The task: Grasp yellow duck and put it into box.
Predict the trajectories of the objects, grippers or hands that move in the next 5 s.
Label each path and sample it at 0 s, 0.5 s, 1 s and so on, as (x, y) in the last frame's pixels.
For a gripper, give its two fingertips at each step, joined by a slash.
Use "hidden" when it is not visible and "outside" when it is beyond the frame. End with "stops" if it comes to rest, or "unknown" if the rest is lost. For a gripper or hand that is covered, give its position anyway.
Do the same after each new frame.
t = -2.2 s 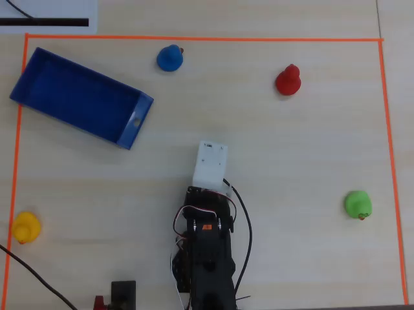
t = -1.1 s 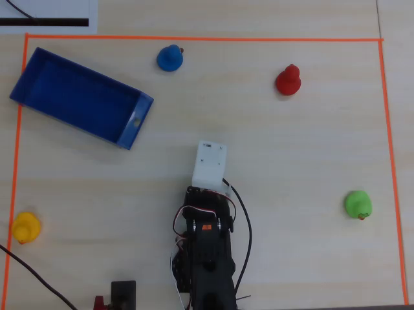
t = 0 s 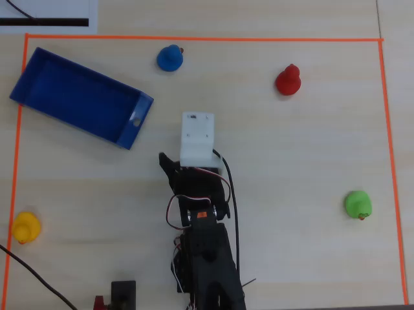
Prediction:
gripper: (191, 148)/(164, 147) (104, 110)/(76, 132) (86, 138)/(63, 165) (85, 156)/(64, 184) (54, 142)/(32, 172) (8, 182)/outside (2, 213)/outside (13, 199)/(2, 235) (21, 201)/(10, 236) (21, 208)/(9, 245) (11, 216)/(0, 253)

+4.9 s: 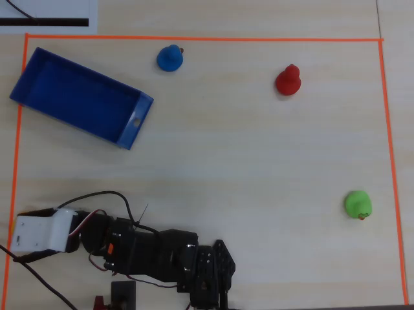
yellow rubber duck: (27, 227) hidden (27, 226) (26, 221) (21, 203) (25, 145) (50, 96) (71, 98) hidden hidden (84, 103)
gripper: (14, 216)/(4, 253) (8, 217)/outside (4, 219)/outside (6, 220)/(6, 224) outside outside (40, 80)/(37, 83) (59, 86)/(56, 88) (65, 74)/(57, 79) (63, 70)/(51, 78) (96, 41)/(96, 41)

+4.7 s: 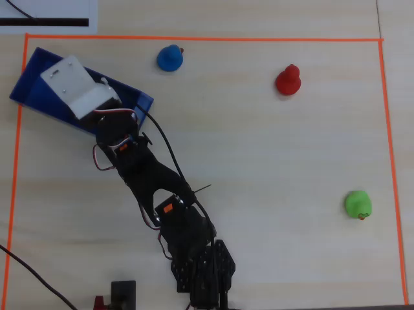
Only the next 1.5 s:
gripper: (66, 56)/(65, 56) (118, 54)/(118, 54) (186, 126)/(186, 126) (199, 183)/(199, 183)

